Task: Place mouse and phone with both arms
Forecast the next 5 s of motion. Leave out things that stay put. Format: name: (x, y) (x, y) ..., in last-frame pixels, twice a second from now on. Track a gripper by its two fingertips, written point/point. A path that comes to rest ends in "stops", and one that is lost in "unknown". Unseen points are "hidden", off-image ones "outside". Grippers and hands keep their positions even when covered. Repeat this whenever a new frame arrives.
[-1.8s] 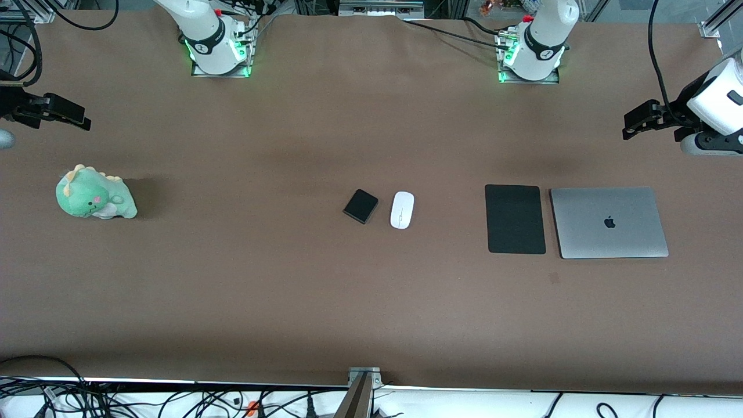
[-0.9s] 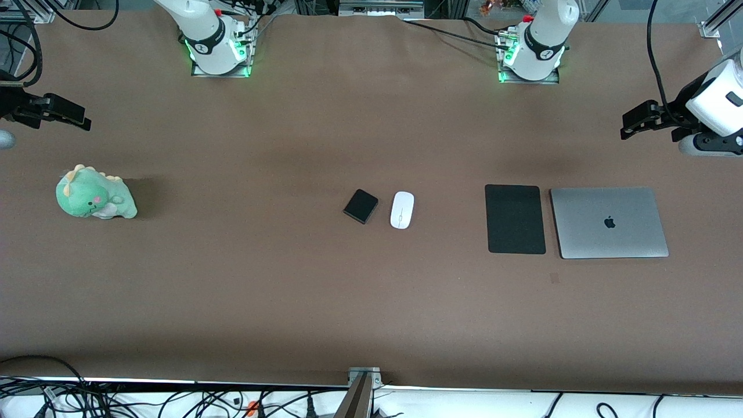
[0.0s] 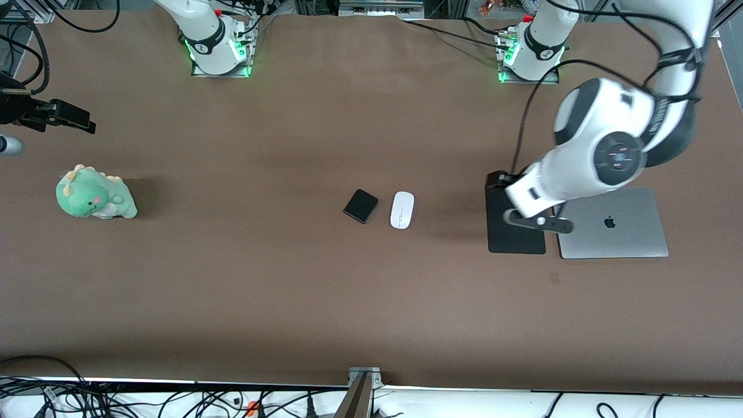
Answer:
white computer mouse: (402, 210) hidden hidden hidden hidden hidden hidden (540, 207) (524, 216) stops
robot's left gripper: (496, 184)/(533, 192) (408, 193)/(441, 196) (388, 211)/(419, 215) (388, 211)/(417, 216) (389, 211)/(412, 215) (414, 207)/(435, 209) (504, 202)/(527, 203) (527, 213)/(548, 214) (513, 220)/(533, 222) (512, 219)/(543, 222) (545, 205)/(582, 209)
robot's right gripper: (47, 128)/(92, 130) (78, 145)/(120, 146) (100, 156)/(139, 156) (101, 157)/(140, 157) (106, 158)/(144, 157) (107, 158)/(145, 157) (125, 157)/(162, 160) (201, 173)/(236, 183) (275, 190)/(308, 199) (317, 193)/(347, 204) (335, 200)/(361, 214)

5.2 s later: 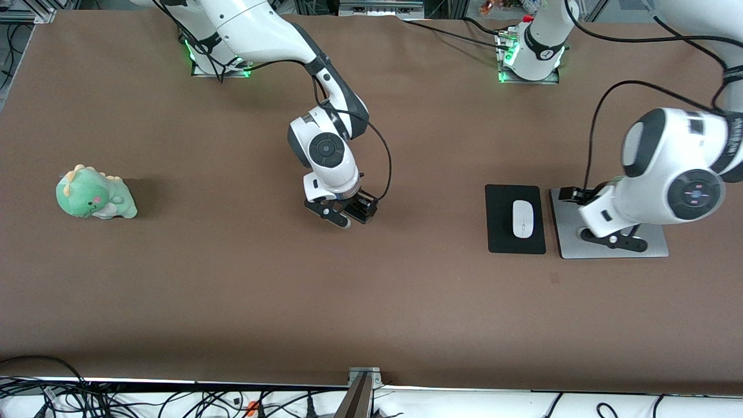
small black phone: (361, 206) (361, 206) (361, 206) (348, 210) (301, 224) (236, 234) (190, 232) (171, 220) stops
robot's left gripper: (568, 196)/(607, 204) (621, 152)/(667, 162) (651, 144)/(703, 150) (652, 126)/(703, 132) (643, 134)/(695, 139) stops
robot's right gripper: (341, 199)/(366, 213) (344, 203)/(369, 217) (347, 203)/(371, 216) (347, 205)/(367, 216) (296, 223)/(322, 226) (219, 242)/(245, 240) (178, 240)/(203, 237) (155, 223)/(180, 221) (154, 219)/(179, 218) (152, 218)/(181, 217) (116, 197)/(149, 193)

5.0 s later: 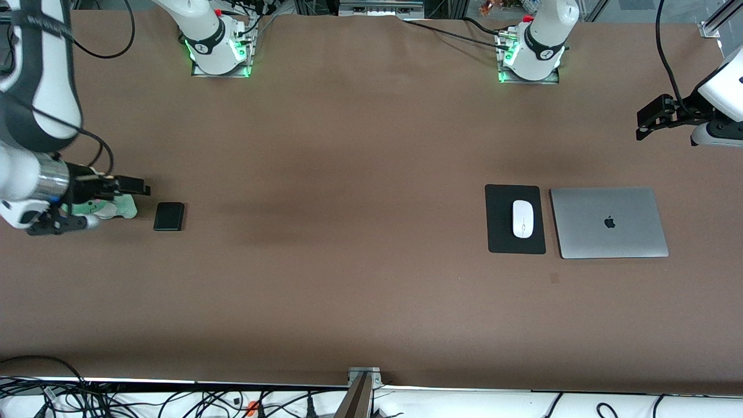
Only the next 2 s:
robot's right gripper: (112, 195)/(146, 190) (59, 144)/(101, 142) (39, 124)/(85, 123) (45, 131)/(90, 130) (43, 134)/(88, 133)

